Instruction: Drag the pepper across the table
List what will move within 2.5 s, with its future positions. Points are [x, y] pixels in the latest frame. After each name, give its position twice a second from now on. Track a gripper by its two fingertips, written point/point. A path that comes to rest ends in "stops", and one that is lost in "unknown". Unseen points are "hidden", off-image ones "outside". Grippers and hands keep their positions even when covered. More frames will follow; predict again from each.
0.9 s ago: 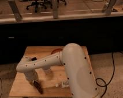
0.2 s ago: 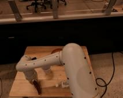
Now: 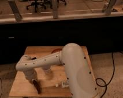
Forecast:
dark red pepper: [37, 86] [36, 86] [35, 85] [35, 84] [34, 83] [33, 82]
robot's right gripper: [35, 85]/[34, 85] [34, 84]/[34, 84] [33, 83]/[33, 83] [33, 82]/[32, 82] [32, 81]/[31, 81] [31, 80]/[30, 80]

